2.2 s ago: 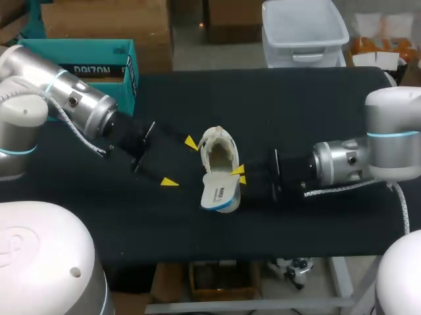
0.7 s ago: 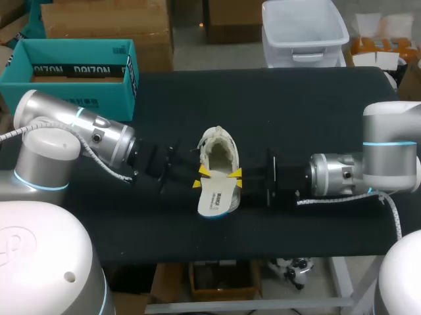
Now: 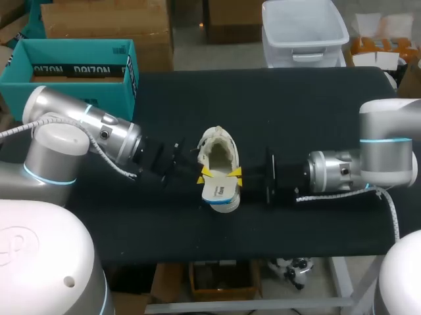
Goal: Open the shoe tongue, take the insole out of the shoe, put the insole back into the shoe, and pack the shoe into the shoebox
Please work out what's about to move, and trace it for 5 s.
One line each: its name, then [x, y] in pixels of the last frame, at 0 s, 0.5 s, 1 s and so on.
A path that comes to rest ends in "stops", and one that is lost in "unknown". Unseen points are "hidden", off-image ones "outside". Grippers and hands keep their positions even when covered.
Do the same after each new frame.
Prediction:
white insole with blue underside: [220, 177] [221, 175] [221, 176] [220, 177] [221, 173] [222, 174] [222, 169] stops

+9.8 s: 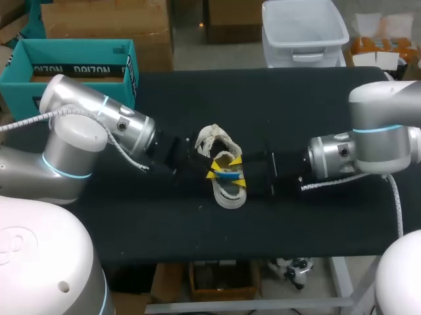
robot's left gripper: [216, 171] [219, 173] [218, 175] [217, 172] [218, 172] [209, 166] [205, 163] [187, 155] [173, 152] [171, 151] [165, 149]
robot's right gripper: [236, 175] [238, 180] [237, 179] [235, 176] [235, 178] [234, 182] [234, 180] [233, 179] [234, 192] [232, 186] [225, 183]

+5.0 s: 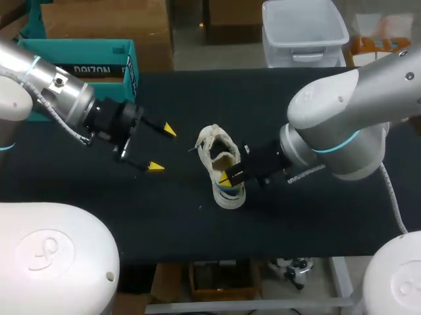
robot's left gripper: [165, 149] [153, 147] [155, 148] [157, 148] [156, 149] [155, 150] [151, 149] [154, 149] [154, 157] [147, 163] [151, 160]
robot's right gripper: [225, 183] [223, 190] [223, 187] [221, 188] [222, 191] [228, 189] [225, 185] [231, 178] [244, 163] [249, 160] [255, 156]

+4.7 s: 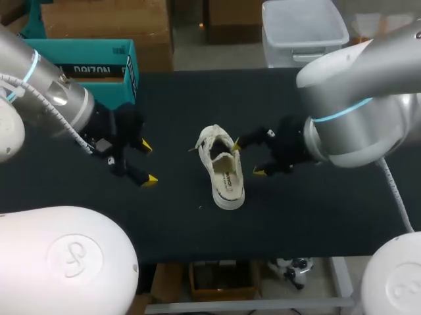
black and white canvas shoe: [221, 167] [221, 167] [221, 167] [221, 167] [221, 167] [221, 167] [221, 167] [224, 167] [223, 167] [216, 155] [203, 133]
white insole with blue underside: [222, 169] [222, 169] [222, 169] [222, 169] [222, 169] [222, 169] [222, 169] [225, 169] [224, 169] [217, 158] [203, 136]
robot's left gripper: [148, 162] [157, 164] [170, 171] [175, 174] [189, 174] [202, 172] [209, 158] [213, 160] [212, 159] [205, 147] [197, 128]
robot's right gripper: [249, 160] [264, 153] [275, 147] [278, 147] [286, 146] [294, 143] [299, 143] [302, 144] [303, 146] [302, 145] [301, 138]

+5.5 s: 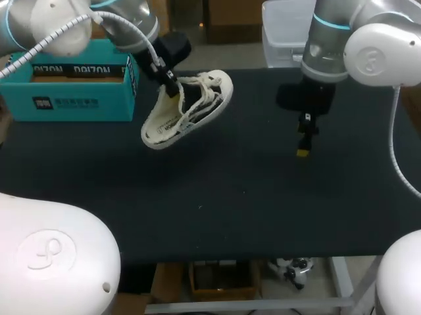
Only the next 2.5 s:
black and white canvas shoe: [188, 109] [144, 82] [99, 57] [79, 49] [69, 54] [74, 71]
white insole with blue underside: [188, 113] [144, 87] [99, 64] [79, 56] [69, 60] [74, 77]
robot's left gripper: [176, 93] [134, 63] [88, 38] [63, 22] [63, 34] [70, 58]

